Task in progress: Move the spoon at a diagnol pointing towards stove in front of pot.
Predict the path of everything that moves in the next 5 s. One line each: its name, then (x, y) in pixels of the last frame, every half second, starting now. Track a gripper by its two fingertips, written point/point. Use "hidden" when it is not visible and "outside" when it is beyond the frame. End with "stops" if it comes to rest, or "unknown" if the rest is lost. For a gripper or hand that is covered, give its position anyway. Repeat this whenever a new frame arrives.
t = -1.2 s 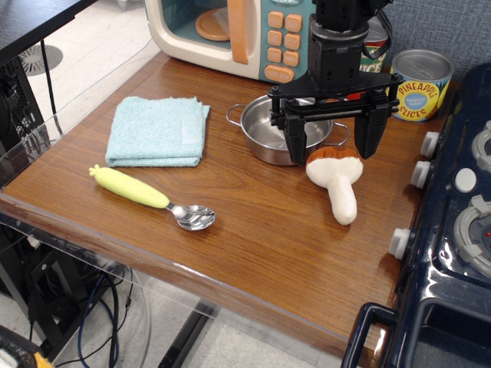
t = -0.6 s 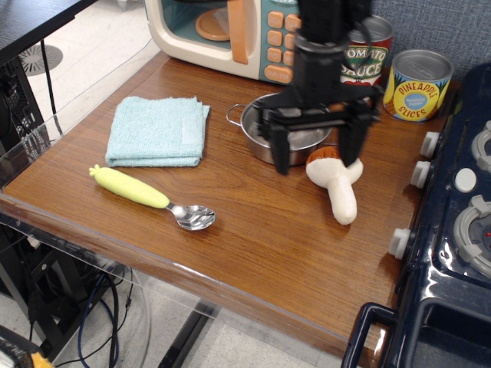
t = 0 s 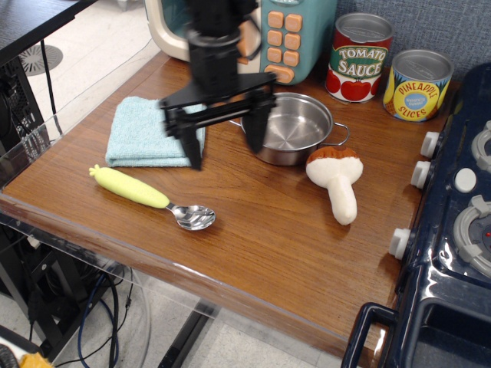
spoon with yellow-green handle: (151, 198) (151, 198) (151, 199) (151, 200) (155, 199) (169, 192) (205, 183) (250, 200) (296, 218) (297, 222) (297, 222)
black robot gripper: (196, 169)/(255, 152) (153, 180)/(205, 159) (142, 188)/(183, 170) (130, 195)/(161, 181) (126, 199)/(151, 186) (138, 190)/(163, 178) (172, 180)/(197, 168) (220, 195)/(245, 184) (268, 211)/(293, 200) (270, 215)/(301, 203) (262, 208)/(306, 193)

